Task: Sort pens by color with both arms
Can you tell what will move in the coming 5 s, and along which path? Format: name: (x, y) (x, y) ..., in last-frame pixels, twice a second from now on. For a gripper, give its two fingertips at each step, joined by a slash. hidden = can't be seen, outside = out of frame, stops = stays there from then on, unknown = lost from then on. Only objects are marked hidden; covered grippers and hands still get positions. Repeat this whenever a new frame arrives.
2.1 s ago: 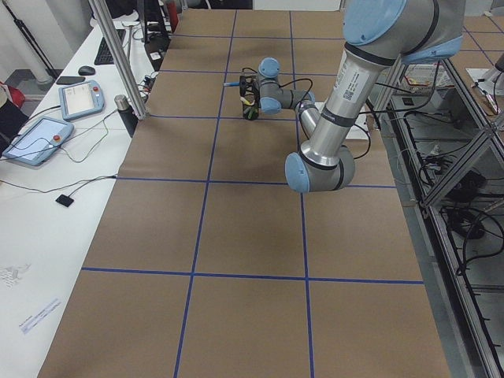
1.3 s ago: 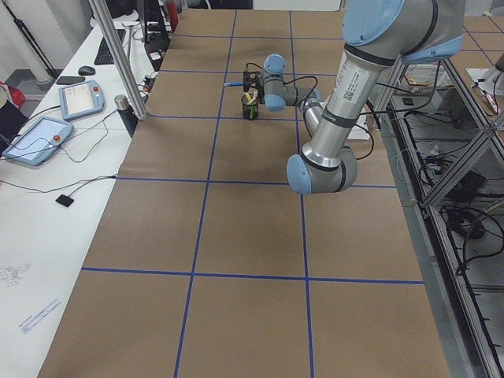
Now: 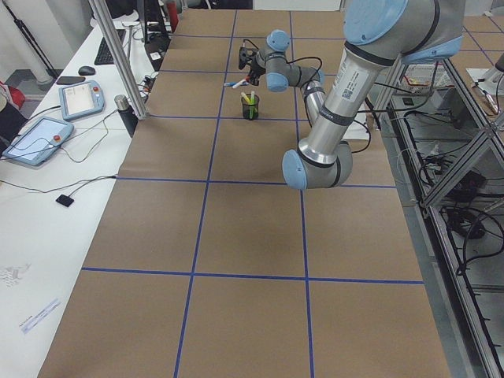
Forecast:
white marker with red cap: (240, 83) (233, 81) (224, 79) (226, 83) (227, 86) (228, 90) (229, 94) stops
robot's left gripper: (249, 82)/(249, 78) (237, 78)/(237, 75) (233, 78)/(233, 75) (233, 82)/(233, 79) (236, 83)/(236, 80) (235, 82)/(235, 80) (234, 80)/(235, 77) (235, 78)/(235, 68) (230, 70)/(232, 56) (221, 81)/(225, 67) (216, 98)/(220, 83)
robot's right gripper: (216, 8)/(225, 2) (214, 24)/(222, 18) (214, 27)/(219, 20) (215, 24)/(218, 17) (217, 23)/(219, 15) (217, 22)/(219, 14) (217, 22)/(219, 14) (216, 22)/(218, 14) (216, 20)/(218, 13) (214, 22)/(217, 14) (213, 40)/(221, 34)

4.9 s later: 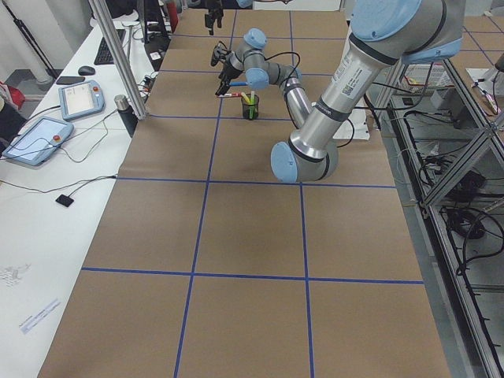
robot's left gripper: (217, 96)/(220, 80) (215, 111)/(219, 96) (216, 126)/(220, 110) (216, 143)/(220, 127) (214, 160)/(219, 143) (209, 167)/(215, 150) (205, 172)/(212, 154) (205, 172)/(212, 155) (203, 172)/(211, 154) stops
robot's right gripper: (212, 37)/(220, 30) (220, 57)/(234, 51) (226, 69)/(243, 65) (232, 73)/(249, 70) (238, 80)/(252, 76) (245, 83)/(258, 79) (251, 89)/(261, 84) (248, 90)/(257, 86) (242, 86)/(251, 83) (244, 89)/(253, 86) (245, 90)/(254, 88)

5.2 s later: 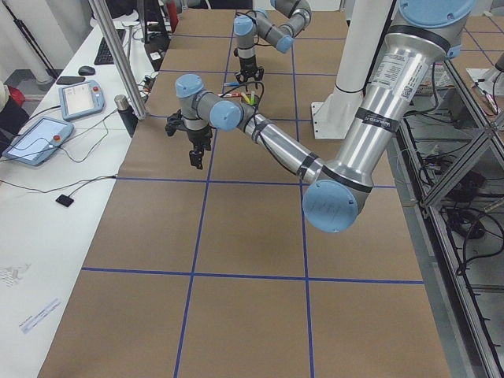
green highlighter: (249, 103) (249, 103) (249, 103) (250, 104) (254, 105) (257, 106) (259, 106) stops
black mesh pen cup: (250, 108) (250, 108) (250, 108) (252, 108) (255, 109) (258, 110) stops
robot's right gripper: (246, 91)/(256, 89) (249, 92)/(257, 90) (250, 94)/(257, 92) (251, 95)/(258, 93) (252, 95)/(258, 93) (253, 95)/(257, 94) (251, 95)/(258, 93) (252, 95)/(259, 93) (255, 97)/(262, 95) stops

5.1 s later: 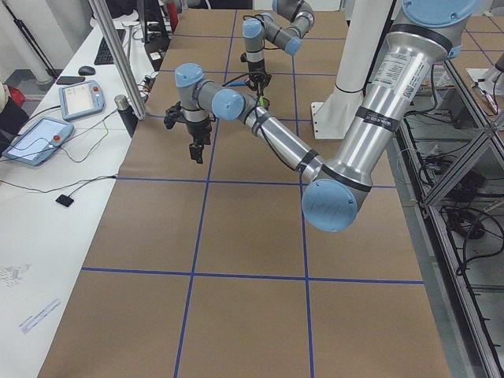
green highlighter: (262, 106) (262, 98) (252, 87) (237, 72) (222, 58) hidden hidden hidden hidden hidden hidden
robot's left gripper: (200, 163)/(208, 146) (200, 163)/(208, 145) (200, 163)/(208, 145) (201, 160)/(208, 142) (200, 158)/(207, 141) (204, 151)/(210, 134) (205, 150)/(211, 133) (207, 147)/(214, 130) stops
robot's right gripper: (258, 97)/(261, 96) (258, 88)/(261, 87) (253, 77)/(256, 76) (240, 61)/(243, 60) (219, 48)/(222, 48) (210, 64)/(213, 64) (213, 78)/(216, 79) (213, 78)/(216, 79) (217, 82)/(220, 84) (222, 87)/(225, 89) (227, 91)/(230, 92)

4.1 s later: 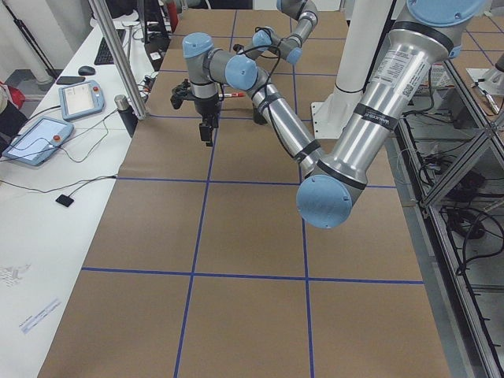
robot's left gripper: (210, 146)/(216, 129) (210, 147)/(216, 130) (211, 149)/(216, 132) (210, 148)/(216, 131) (211, 146)/(217, 128) (213, 144)/(218, 127) (220, 138)/(222, 120) (232, 131)/(231, 113) (234, 130)/(233, 112) (236, 128)/(235, 110) (243, 124)/(242, 107)
robot's right gripper: (218, 83)/(220, 84) (223, 88)/(226, 90) (227, 91)/(230, 92) (225, 89)/(233, 93) (224, 88)/(234, 93) (223, 86)/(233, 90) (227, 89)/(239, 89) (232, 86)/(245, 87) (236, 85)/(249, 85) (222, 63)/(235, 62) (210, 48)/(223, 48)

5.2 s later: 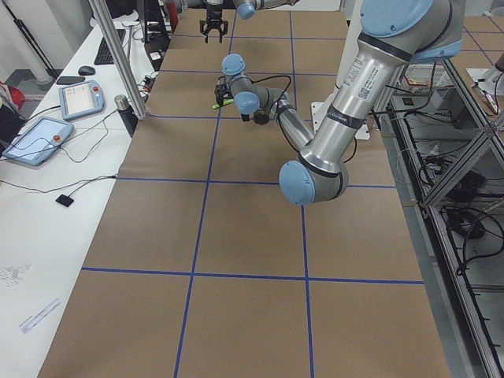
robot's left gripper: (247, 121)/(246, 104) (254, 113)/(253, 98) (259, 112)/(258, 99) (262, 112)/(262, 102) (263, 111)/(263, 104) (263, 111)/(263, 105) (263, 110)/(263, 105) (263, 109)/(263, 106) (263, 108)/(263, 105) (262, 109)/(262, 102) (260, 110)/(260, 104)
robot's right gripper: (207, 44)/(220, 44) (209, 43)/(219, 37) (224, 44)/(228, 36) (236, 48)/(236, 40) (239, 50)/(240, 42) stops

